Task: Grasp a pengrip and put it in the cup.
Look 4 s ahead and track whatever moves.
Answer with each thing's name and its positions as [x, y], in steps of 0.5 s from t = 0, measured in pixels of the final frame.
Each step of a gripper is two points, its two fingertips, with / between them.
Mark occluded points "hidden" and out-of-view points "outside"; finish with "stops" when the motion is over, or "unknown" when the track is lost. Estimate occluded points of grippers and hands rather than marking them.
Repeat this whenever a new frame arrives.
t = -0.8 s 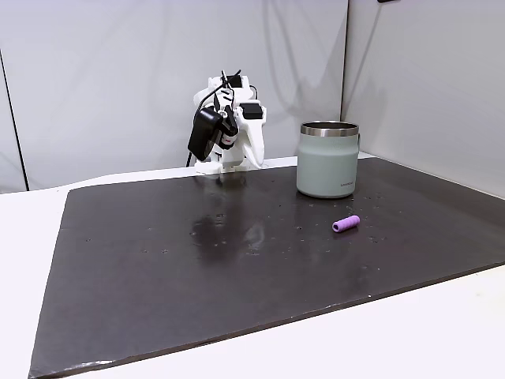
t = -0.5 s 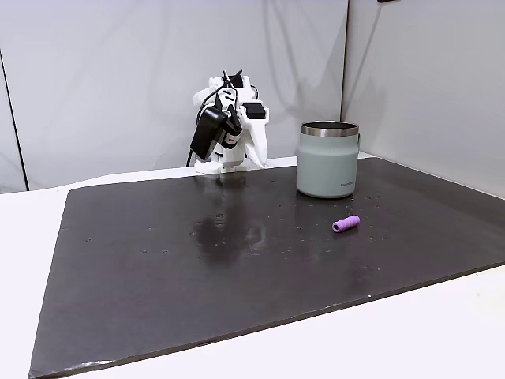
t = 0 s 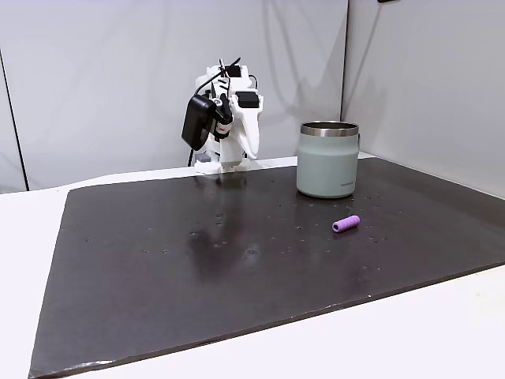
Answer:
purple pen grip: [346, 223] [346, 223] [346, 223] [346, 223] [346, 223] [346, 223] [335, 217] [327, 154] [320, 90]
white robot gripper: [253, 159]/[256, 156] [260, 192]/[262, 190] [282, 211]/[287, 210] [315, 214]/[327, 214] [330, 218]/[348, 223] [337, 220]/[353, 226] [334, 216]/[341, 220] [325, 152]/[333, 155] [316, 88]/[324, 90]

